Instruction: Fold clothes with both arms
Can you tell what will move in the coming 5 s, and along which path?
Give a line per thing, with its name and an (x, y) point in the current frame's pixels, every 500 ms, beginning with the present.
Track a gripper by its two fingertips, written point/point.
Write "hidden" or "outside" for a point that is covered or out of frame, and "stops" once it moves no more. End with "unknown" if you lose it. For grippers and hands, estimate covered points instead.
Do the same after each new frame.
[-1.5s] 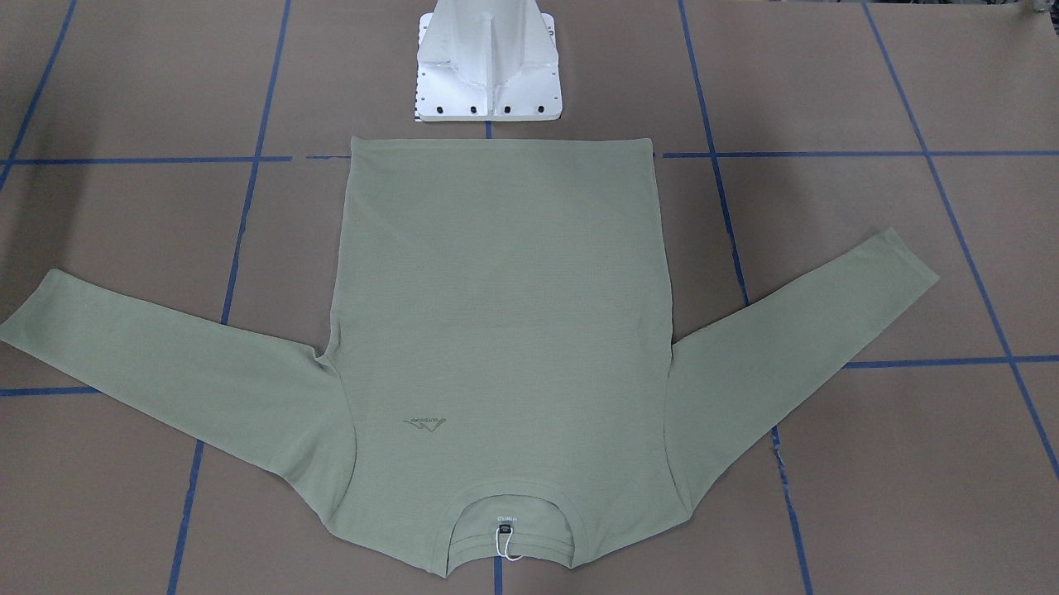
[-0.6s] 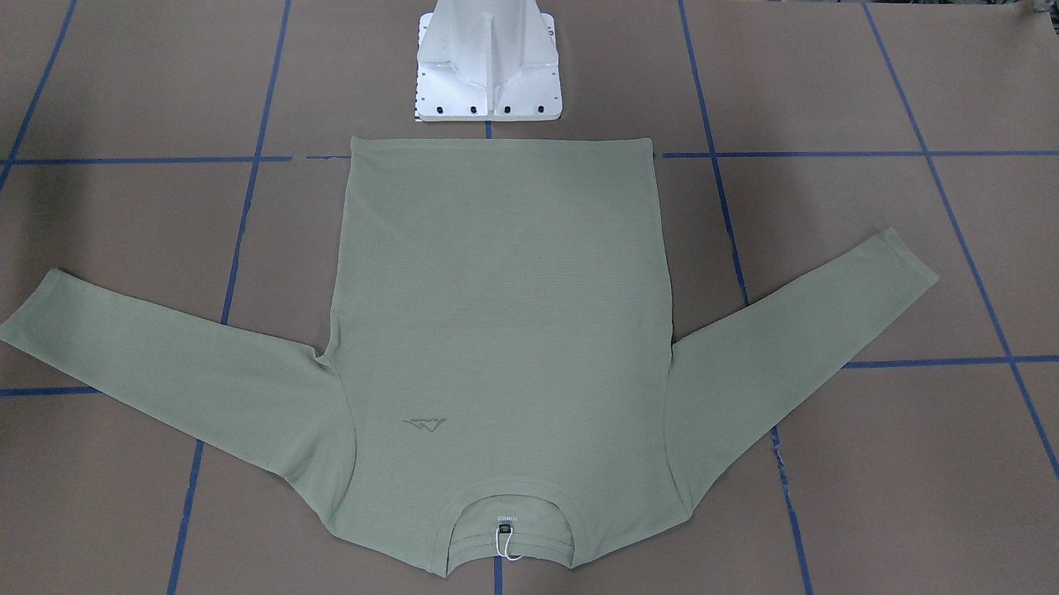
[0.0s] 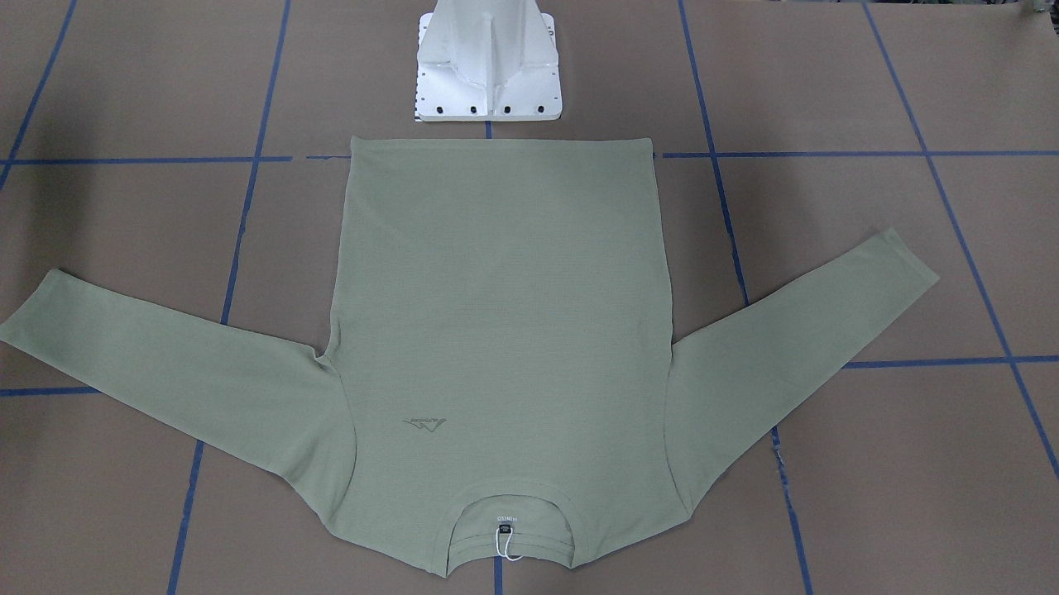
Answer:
robot's right gripper: outside outside (22, 325)/outside (29, 324)/outside (34, 327)/outside (33, 328)/outside (32, 329)/outside (26, 331)/(4, 332) (22, 331)/(20, 331) (36, 304)/(34, 304) (110, 283)/(108, 283)

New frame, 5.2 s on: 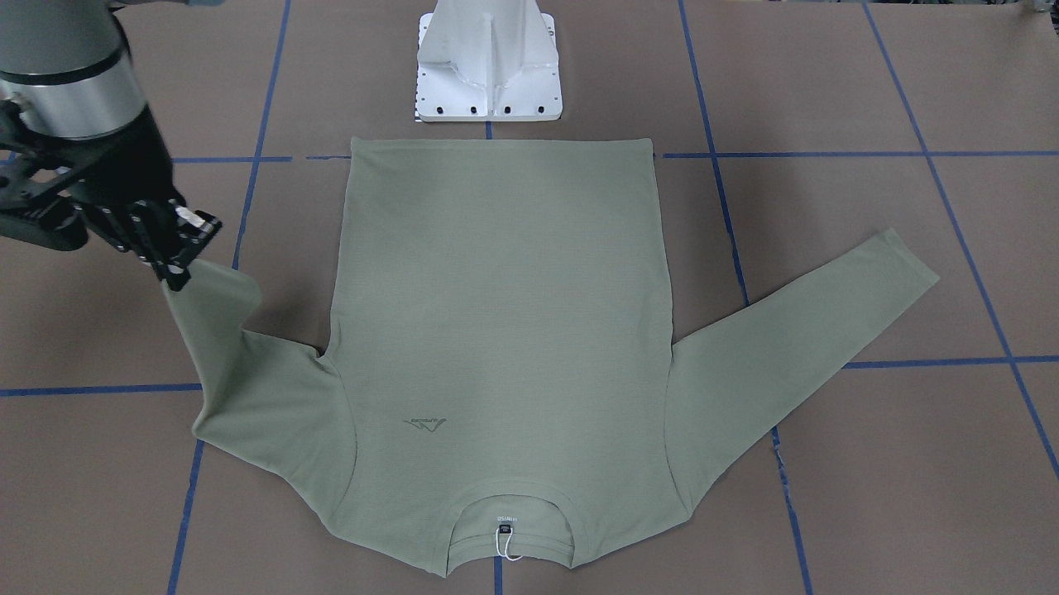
sage green long-sleeve shirt: (516, 354) (542, 351) stops
robot's left gripper: outside outside outside outside outside outside outside (1055, 288)/(979, 260) (980, 278)/(915, 253) (942, 254)/(886, 229) (948, 245)/(895, 219)
robot's right gripper: (187, 286)/(185, 285) (417, 340)/(415, 339) (562, 345)/(561, 344) (606, 323)/(604, 322) (623, 331)/(608, 326) (645, 357)/(572, 331) (533, 394)/(440, 376) (234, 401)/(129, 415) (21, 329)/outside outside outside

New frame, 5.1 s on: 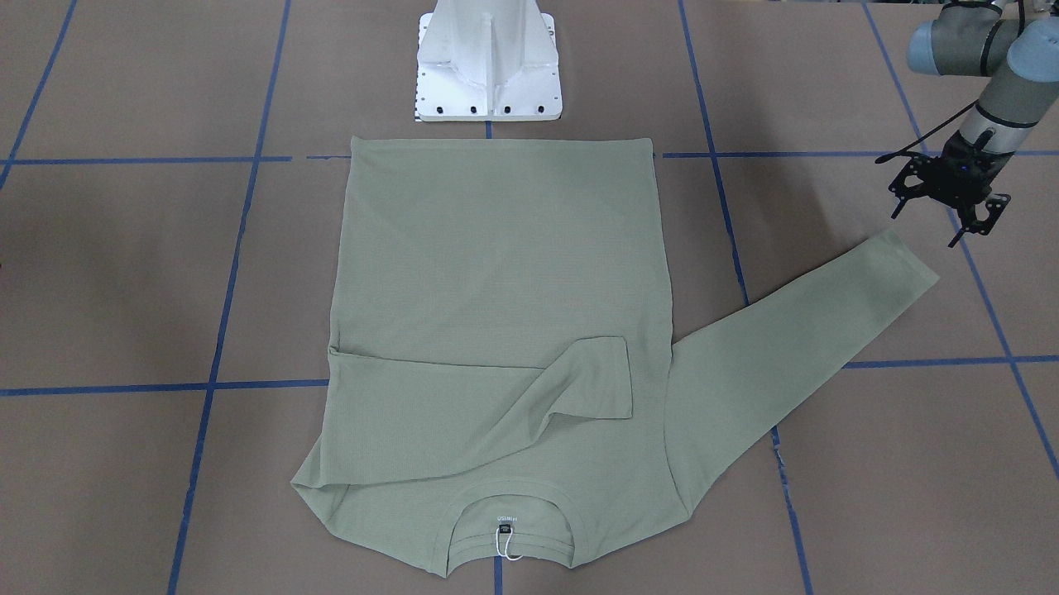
sage green long-sleeve shirt: (548, 350) (548, 350) (548, 350) (548, 350) (548, 350) (548, 350) (548, 350) (543, 353) (538, 356) (524, 356) (511, 355)
robot's left gripper: (947, 245)/(895, 218) (942, 244)/(890, 218) (921, 246)/(873, 219) (909, 251)/(865, 224) (901, 251)/(866, 229) (895, 249)/(870, 232) (881, 236)/(879, 235) (903, 259)/(901, 259) (932, 344)/(930, 344) (804, 387)/(802, 386) (553, 365)/(551, 365)

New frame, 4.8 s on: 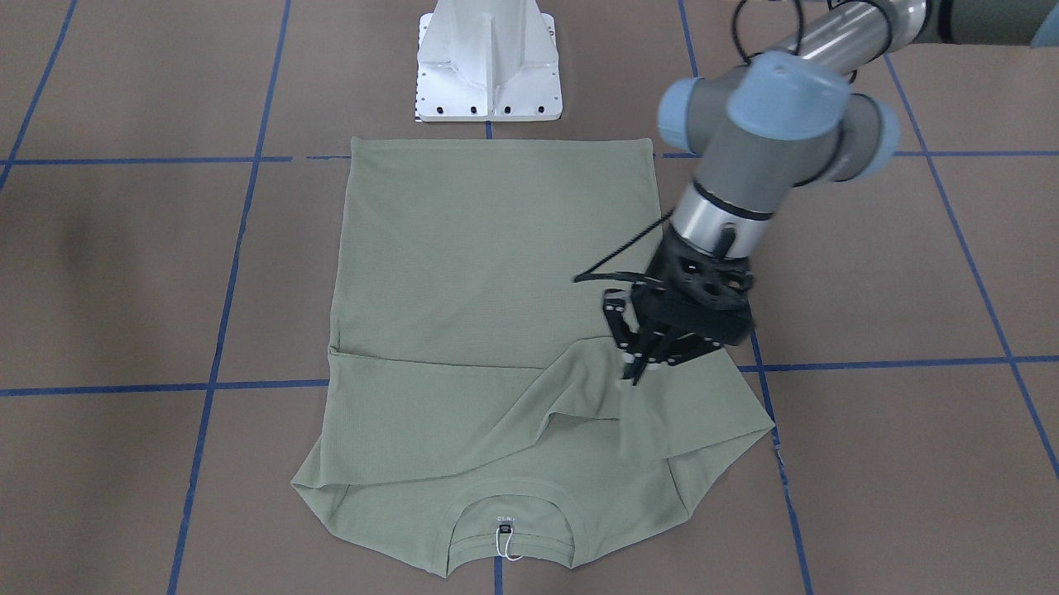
robot's left gripper: (637, 379)/(635, 379) (436, 331)/(435, 331) (377, 291)/(376, 290) (397, 290)/(357, 261) (509, 356)/(452, 320) (711, 406)/(645, 366) (841, 413)/(771, 367) (855, 409)/(785, 363) stops
robot's right gripper: outside outside outside outside outside (205, 296)/(122, 309) (360, 322)/(299, 324) (421, 340)/(374, 338) (419, 349)/(386, 347) stops

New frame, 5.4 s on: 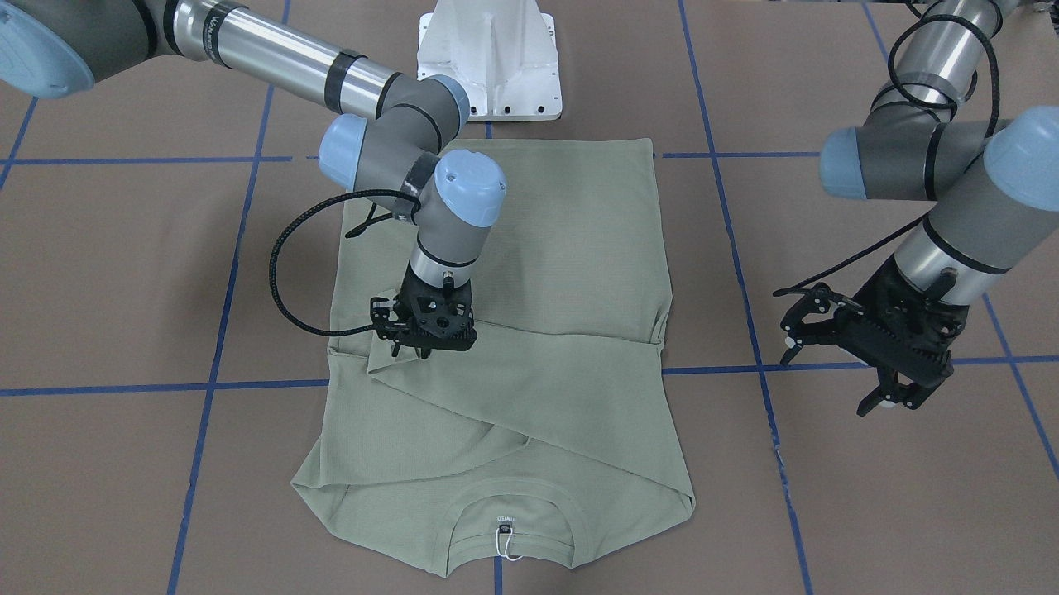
robot's left gripper: (856, 408)/(787, 362) (858, 407)/(788, 362) (857, 406)/(789, 361) (858, 406)/(789, 361) (857, 406)/(788, 360) (856, 405)/(787, 360) (846, 383)/(776, 339) (795, 292)/(731, 255) (717, 191)/(661, 166) (665, 157)/(624, 148) (652, 144)/(625, 143)
robot's right gripper: (422, 355)/(395, 353) (418, 355)/(395, 353) (402, 357)/(402, 357) (363, 345)/(363, 345) (328, 342)/(328, 342) (330, 347)/(323, 348) (371, 316)/(315, 323) (360, 236)/(293, 241) (377, 157)/(318, 159) (369, 135)/(323, 138) (362, 132)/(317, 136)

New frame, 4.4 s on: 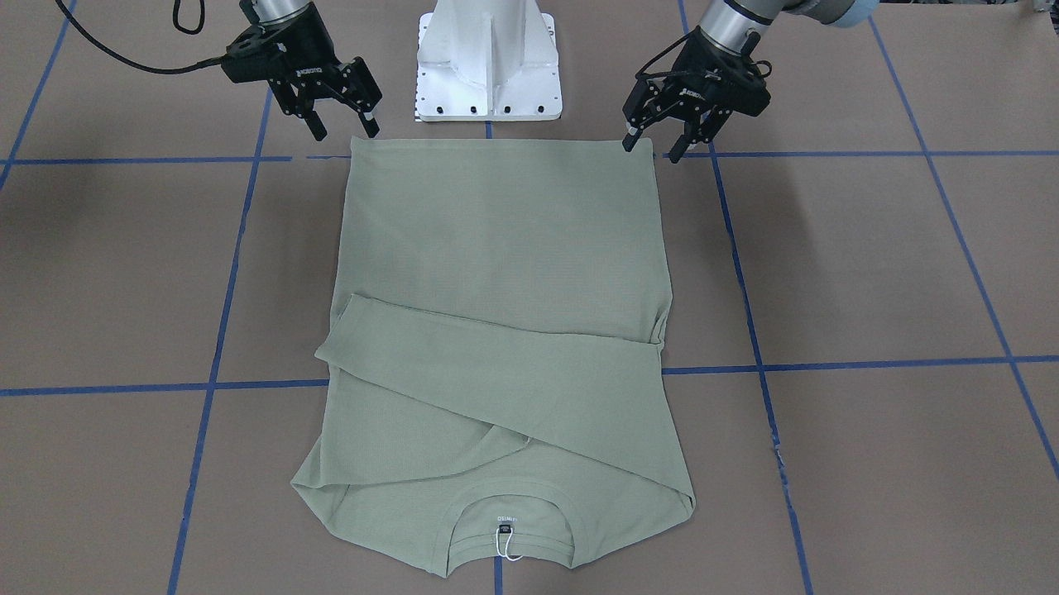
robot's left gripper: (670, 161)/(626, 150) (652, 144)/(625, 143) (656, 149)/(628, 149) (655, 150)/(628, 151) (650, 152)/(627, 152) (637, 152)/(635, 152) (631, 146)/(629, 146) (620, 134)/(619, 133) stops

